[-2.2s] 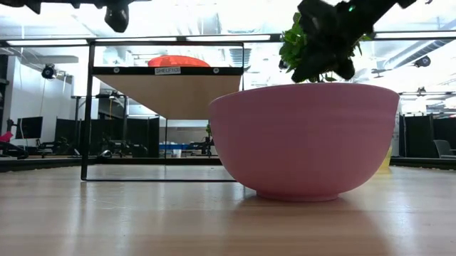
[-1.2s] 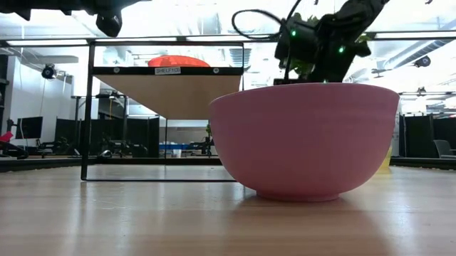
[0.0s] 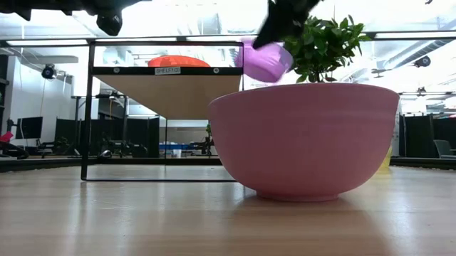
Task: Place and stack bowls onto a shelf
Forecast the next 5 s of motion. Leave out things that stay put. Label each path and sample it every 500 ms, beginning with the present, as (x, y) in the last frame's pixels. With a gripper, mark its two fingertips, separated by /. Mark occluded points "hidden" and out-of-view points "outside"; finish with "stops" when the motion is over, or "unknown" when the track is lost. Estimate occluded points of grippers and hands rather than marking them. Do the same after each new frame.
pink bowl: (304, 139) (304, 139) (304, 139) (304, 139) (304, 139) (304, 139) (304, 139) (304, 139) (307, 139) (314, 139) (331, 111)
translucent purple bowl: (264, 60) (220, 43) (195, 40) (186, 48) (184, 58) (182, 65) stops
robot's left gripper: outside outside outside outside outside outside (139, 1)/(139, 1) (141, 1)/(141, 1) (146, 0)/(146, 0) (147, 2)/(147, 2) outside
robot's right gripper: (253, 46)/(253, 46) (213, 31)/(213, 31) (185, 24)/(185, 24) (184, 42)/(184, 42) (182, 44)/(182, 45) (180, 38)/(180, 38) (223, 24)/(223, 25) (285, 34)/(285, 35) (298, 72)/(295, 82) (302, 124)/(300, 126) (305, 113)/(305, 113)

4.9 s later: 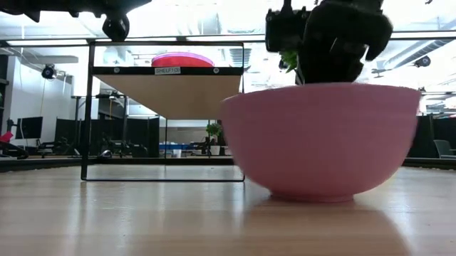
pink bowl: (320, 139) (346, 23) (252, 1) (207, 17) (195, 53) (197, 67) stops
robot's left gripper: outside outside outside outside outside (158, 1)/(158, 1) (165, 2)/(165, 2) (174, 12)/(174, 12) (190, 36)/(190, 36) (195, 54)/(197, 55) (192, 59)/(193, 59)
robot's right gripper: (304, 126)/(303, 126) (310, 20)/(310, 20) (252, 0)/(252, 0) (225, 19)/(225, 19) (214, 49)/(214, 49) (209, 55)/(211, 56) (202, 43)/(208, 46) outside/(214, 0) outside outside (271, 2)/(270, 5)

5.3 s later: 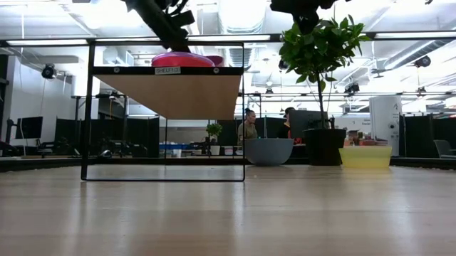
pink bowl: (197, 68) (192, 60) (190, 62) (190, 72) hidden hidden hidden (198, 71) (198, 71) (198, 71) hidden
robot's left gripper: (192, 60)/(192, 60) (191, 54)/(191, 54) (178, 54)/(178, 54) (181, 65)/(182, 64) (178, 56)/(180, 55) (189, 47)/(189, 47) (187, 56)/(187, 56) (186, 61)/(186, 61) (179, 30)/(179, 30) (154, 9)/(154, 9) outside
robot's right gripper: (272, 0)/(271, 3) (272, 0)/(271, 3) (274, 1)/(273, 4) (277, 3)/(276, 6) (277, 5)/(277, 8) outside outside outside (234, 4)/(235, 6) (214, 48)/(215, 49) (212, 57)/(214, 57)

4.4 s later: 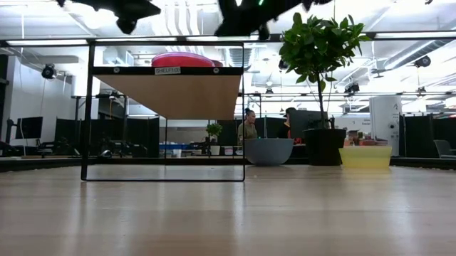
translucent yellow bowl: (366, 157) (366, 157) (366, 157) (366, 157) (366, 157) (366, 157) (366, 157) (373, 155) (326, 117) (257, 56) (206, 33)
robot's left gripper: (159, 12)/(159, 12) outside (145, 6)/(145, 6) (147, 4)/(147, 4) outside outside outside outside outside (150, 1)/(150, 1) (150, 1)/(150, 1)
robot's right gripper: (215, 34)/(217, 35) (210, 64)/(212, 64) (243, 29)/(244, 30) (326, 68)/(327, 69) (356, 124)/(357, 123) (346, 137)/(351, 134) (348, 149)/(353, 144) (359, 158)/(359, 157) (316, 111)/(316, 111) (250, 40)/(250, 40) (203, 26)/(203, 26)

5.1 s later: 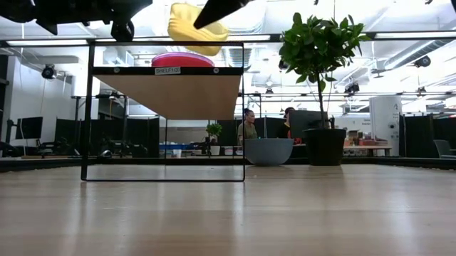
translucent yellow bowl: (197, 30) (192, 45) (190, 57) (189, 63) stops
robot's left gripper: (150, 1)/(150, 1) (150, 1)/(150, 1) outside outside outside outside outside outside stops
robot's right gripper: (199, 26)/(199, 26) (191, 42)/(191, 42) (191, 38)/(190, 39) outside outside (331, 74)/(333, 81) (446, 95)/(452, 99) outside outside outside (338, 47)/(338, 47)

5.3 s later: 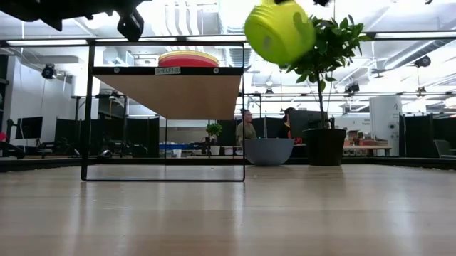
translucent lime green bowl: (280, 30) (241, 36) (201, 42) (191, 50) (189, 59) stops
gray bowl: (268, 151) (268, 151) (268, 151) (268, 151) (268, 151) (268, 151) (268, 151) (270, 147) (277, 137) (283, 127) (286, 121)
robot's right gripper: (279, 0)/(279, 0) (210, 10)/(210, 10) (198, 32)/(198, 32) (197, 35)/(197, 36) (212, 27)/(212, 29) (251, 45)/(250, 46) (267, 103)/(265, 101) (269, 136)/(268, 130) (270, 148)/(270, 143) (269, 140)/(269, 140) (298, 88)/(298, 88)

